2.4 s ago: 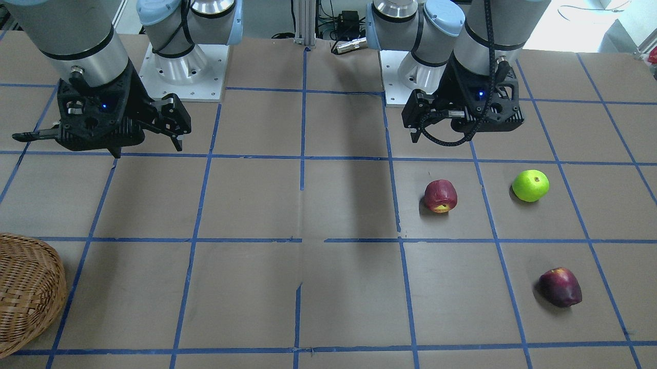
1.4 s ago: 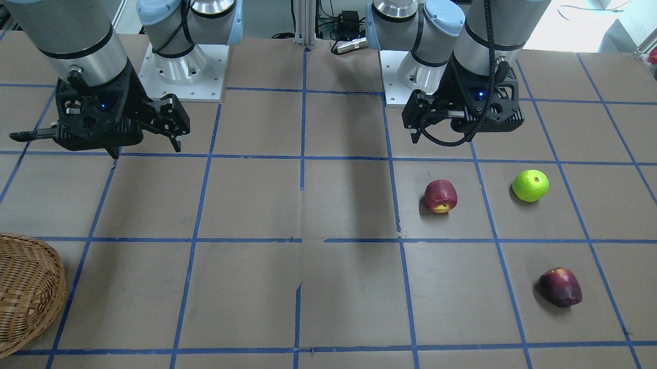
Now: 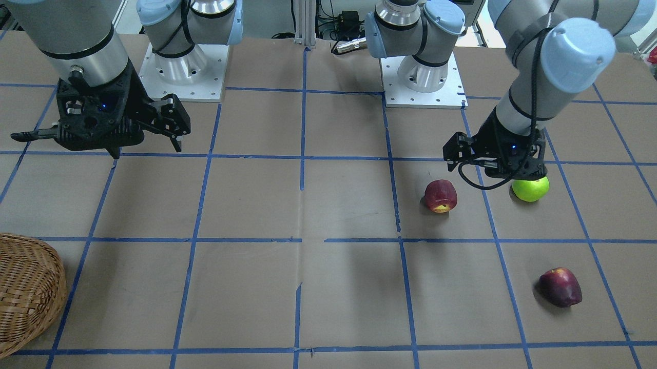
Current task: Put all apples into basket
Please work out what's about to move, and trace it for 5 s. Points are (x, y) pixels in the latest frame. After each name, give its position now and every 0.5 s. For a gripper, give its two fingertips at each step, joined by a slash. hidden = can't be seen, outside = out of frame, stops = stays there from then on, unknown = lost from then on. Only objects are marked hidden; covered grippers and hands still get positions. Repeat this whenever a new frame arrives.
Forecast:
red apple: (440, 196) (440, 196) (441, 197) (442, 198) (438, 210) (412, 222) (356, 231) (330, 235) (313, 238) (297, 241) (297, 241)
robot's left gripper: (494, 170)/(452, 168) (468, 187)/(431, 183) (460, 192)/(427, 189) (457, 197)/(426, 194) (458, 205)/(430, 203) (415, 216)/(386, 222) (334, 225)/(307, 237) (319, 225)/(289, 240) (340, 222)/(307, 238) (421, 211)/(383, 223) (511, 192)/(470, 193)
robot's right gripper: (178, 148)/(121, 154) (177, 148)/(121, 154) (177, 149)/(121, 154) (177, 148)/(120, 154) (178, 149)/(121, 155) (179, 149)/(123, 155) (178, 149)/(122, 155) (177, 149)/(121, 155) (178, 149)/(121, 155) (184, 155)/(129, 161) (249, 204)/(199, 217)

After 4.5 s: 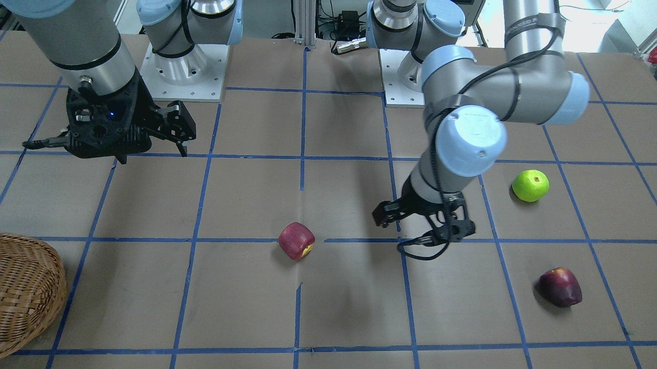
red apple: (297, 241) (297, 241) (297, 241) (297, 241) (295, 242) (287, 246) (279, 250) hidden hidden hidden hidden
green apple: (531, 186) (531, 186) (531, 186) (531, 186) (530, 186) (529, 186) (526, 187) (471, 201) (416, 216) (362, 230) (341, 232)
robot's left gripper: (416, 212)/(378, 224) (507, 193)/(466, 194) (562, 183)/(524, 177) (555, 183)/(521, 174) (546, 186)/(514, 177) (539, 189)/(507, 179) (537, 189)/(509, 182) (527, 188)/(498, 183) (470, 203)/(439, 205) (371, 222)/(342, 233) (322, 229)/(293, 240)
robot's right gripper: (183, 154)/(128, 160) (243, 202)/(193, 214) (319, 231)/(282, 250) (312, 237)/(281, 258) (312, 232)/(283, 254) (310, 233)/(282, 254) (292, 243)/(265, 260) (131, 264)/(89, 270) outside outside outside

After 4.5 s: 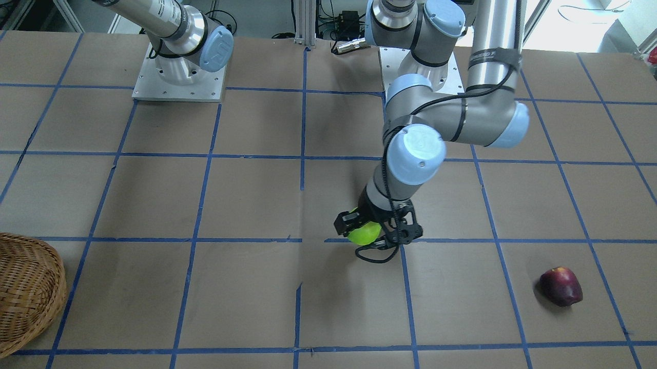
green apple: (363, 230) (342, 232) (320, 234) (305, 236) (305, 236) (305, 236) (299, 238) (281, 245) (262, 252) (196, 263) (98, 275)
dark purple-red apple: (560, 287) (560, 287) (560, 287) (560, 287) (560, 287) (560, 287) (560, 287) (560, 288) (560, 289) (526, 278) (467, 259)
robot's left gripper: (375, 222)/(346, 232) (323, 229)/(293, 240) (324, 226)/(289, 238) (381, 231)/(342, 242) (494, 251)/(452, 255) (576, 268)/(535, 270) (587, 275)/(549, 277) (579, 278)/(542, 280) (577, 281)/(540, 283) (571, 277)/(538, 278) (520, 249)/(486, 254)
robot's right gripper: outside outside outside (35, 295)/outside (195, 275)/(144, 291) (312, 240)/(270, 246) (322, 233)/(284, 236) (321, 236)/(286, 239) (309, 243)/(274, 244) (169, 278)/(128, 274) (35, 281)/outside

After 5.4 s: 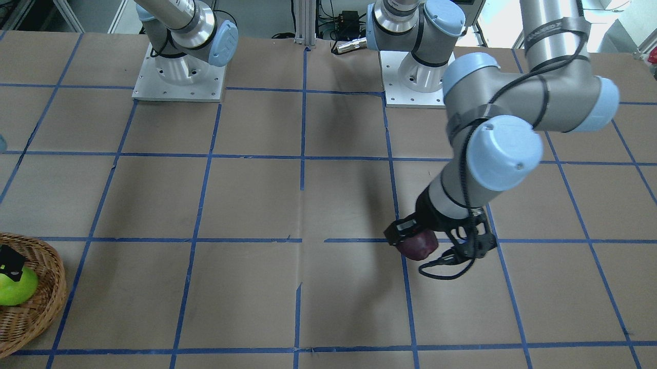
dark purple-red apple: (417, 243) (332, 233) (307, 229) (288, 225) (294, 225) (298, 225) (300, 225) (302, 225) (261, 233) (200, 246) (127, 260)
robot's left gripper: (426, 226)/(394, 240) (333, 217)/(305, 234) (317, 213)/(290, 229) (318, 210)/(286, 228) (356, 188)/(318, 201) (438, 135)/(393, 139) (460, 131)/(412, 126) (469, 136)/(420, 133) stops
robot's right gripper: (14, 279)/outside outside (19, 265)/outside (46, 251)/(1, 252) (123, 242)/(75, 250) (257, 206)/(216, 226) (320, 209)/(289, 232) (319, 208)/(292, 231) (313, 214)/(288, 235) (275, 226)/(243, 242) (99, 252)/(54, 262)

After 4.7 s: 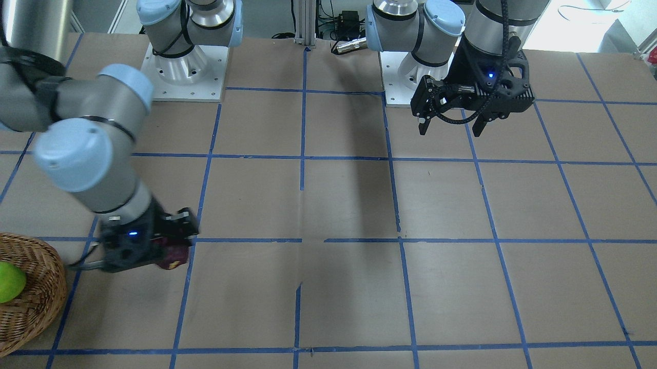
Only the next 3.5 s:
dark purple-red apple: (169, 252) (86, 268) (12, 283) (20, 283) (27, 283) stops
robot's right gripper: (195, 241)/(156, 252) (36, 258)/outside (26, 274)/outside (18, 269)/outside (137, 232)/(81, 237) (230, 172)/(179, 178) (196, 163)/(147, 168) (184, 165)/(132, 168)

